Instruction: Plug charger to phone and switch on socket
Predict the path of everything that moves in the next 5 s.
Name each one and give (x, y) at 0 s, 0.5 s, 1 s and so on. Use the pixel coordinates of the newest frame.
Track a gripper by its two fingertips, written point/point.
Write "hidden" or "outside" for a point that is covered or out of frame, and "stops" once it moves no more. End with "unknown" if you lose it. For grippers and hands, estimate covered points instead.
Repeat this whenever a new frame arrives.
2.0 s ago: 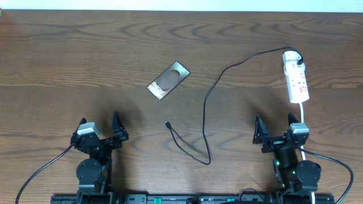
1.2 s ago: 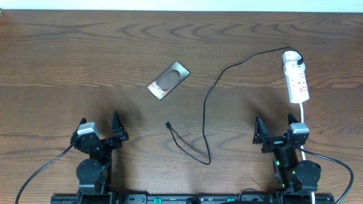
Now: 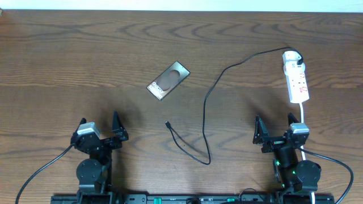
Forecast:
robot's left gripper: (86, 119)/(116, 113) (86, 119)/(116, 113) (86, 119)/(116, 113) (86, 119)/(116, 113) (95, 117)/(125, 114) (115, 115)/(141, 117) (134, 80)/(160, 88) (153, 70)/(176, 85) (156, 62)/(178, 77) (162, 64)/(180, 81) (162, 71)/(178, 87)

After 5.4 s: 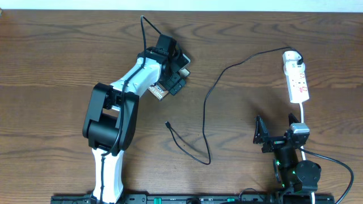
Galaxy smartphone: (168, 81) (169, 81) (169, 83) (169, 84) (167, 86) (166, 88) (167, 90) (167, 92) (172, 89) (177, 89) (181, 90)
robot's left gripper: (164, 71)/(180, 88) (165, 73)/(181, 89) (166, 76)/(179, 89) (165, 77)/(178, 88) (162, 79)/(178, 86) (159, 83)/(176, 88) (158, 89)/(176, 92) (160, 91)/(178, 92) (166, 84)/(184, 83) (170, 87)/(188, 83) (174, 88)/(192, 82)
robot's right gripper: (259, 117)/(288, 115) (259, 117)/(288, 115) (259, 117)/(288, 115) (259, 117)/(288, 115) (259, 117)/(288, 115) (259, 117)/(288, 115) (259, 117)/(288, 115) (259, 117)/(288, 115) (258, 117)/(284, 116) (244, 124)/(259, 120) (213, 128)/(229, 121)

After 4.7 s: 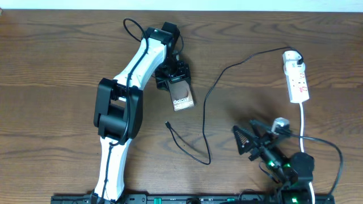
Galaxy smartphone: (178, 90) (181, 89) (180, 89) (178, 90) (182, 85) (197, 69) (196, 73) (192, 73) (189, 70) (184, 69) (178, 69)
robot's left gripper: (172, 88)/(190, 83) (175, 88)/(192, 81) (175, 88)/(192, 80) (181, 84)/(185, 81) (163, 69)/(173, 60) (151, 57)/(167, 57) (173, 63)/(189, 65) (185, 60)/(198, 58) (187, 59)/(195, 55) (190, 59)/(192, 58) (171, 61)/(171, 60)
robot's right gripper: (234, 128)/(249, 122) (201, 114)/(219, 109) (186, 96)/(201, 92) (179, 87)/(179, 87) (183, 80)/(184, 80) (203, 64)/(203, 64) (201, 69)/(201, 70) (195, 69)/(195, 69) (193, 67)/(193, 67) (192, 66)/(192, 66) (216, 65)/(213, 68)

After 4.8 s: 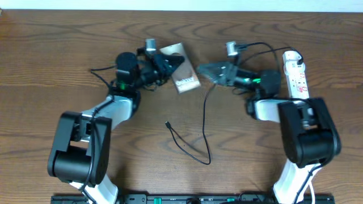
Galaxy smartphone: (180, 68) (175, 70) (172, 69) (172, 64) (168, 63) (151, 61) (144, 62) (140, 63) (139, 63) (148, 66) (181, 77)
robot's left gripper: (187, 58)/(187, 57) (173, 64)/(173, 63) (174, 65)/(174, 64) (176, 61)/(176, 60) (177, 58)/(177, 57) (155, 54)/(155, 53) (150, 56)/(150, 55) (143, 56)/(143, 56) (143, 57)/(143, 56) (146, 57)/(145, 57) (186, 74)/(187, 73)
robot's right gripper: (196, 68)/(194, 70) (212, 74)/(211, 84) (209, 97)/(217, 107) (212, 111)/(234, 113) (208, 110)/(230, 110) (165, 111)/(185, 92) (161, 131)/(173, 114) (165, 134)/(173, 122) (168, 127)/(169, 126) (177, 111)/(177, 111) (208, 114)/(208, 114)

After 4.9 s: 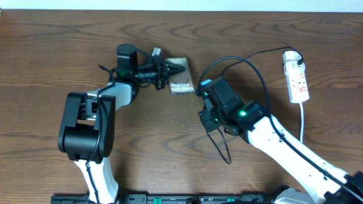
Galaxy smartphone: (180, 76) (187, 83) (187, 79) (187, 75) (187, 72) (189, 72) (189, 72) (189, 72) (172, 65) stops
robot's left gripper: (184, 69)/(184, 68) (191, 76)/(191, 75) (190, 72)/(190, 71) (190, 67)/(190, 66) (191, 64)/(192, 64) (194, 63)/(194, 63) (194, 63)/(194, 63) (194, 63)/(194, 63) (175, 56)/(175, 56) stops
robot's right gripper: (205, 112)/(205, 112) (205, 117)/(205, 117) (203, 121)/(203, 121) (201, 117)/(201, 117) (197, 113)/(197, 113) (201, 112)/(201, 112) (202, 109)/(202, 109) (203, 109)/(203, 109) (195, 122)/(213, 110) (219, 120)/(245, 108) (230, 120)/(249, 112)

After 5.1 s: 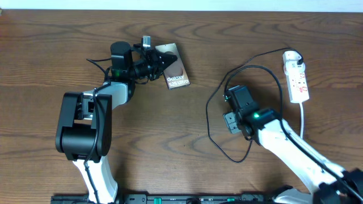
Galaxy smartphone: (173, 66) (173, 66) (173, 66) (173, 65) (173, 64) (174, 63) (178, 58) (181, 56) stops
black charging cable: (207, 104) (207, 104) (207, 104) (204, 101) (202, 98) (199, 95) stops
robot's left gripper: (176, 57)/(176, 57) (176, 58)/(176, 57) (176, 58)/(177, 57) (176, 58)/(177, 57) (177, 58)/(177, 58) (178, 54)/(178, 54) (183, 49)/(183, 49) (185, 46)/(185, 46) stops
robot's right gripper: (232, 118)/(247, 112) (242, 111)/(251, 109) (237, 107)/(244, 105) (238, 107)/(241, 106) (239, 109)/(239, 109) (209, 95)/(209, 95) (197, 101)/(197, 101) (196, 94)/(196, 94) (197, 91)/(197, 91) (192, 87)/(192, 87) (195, 85)/(195, 85)

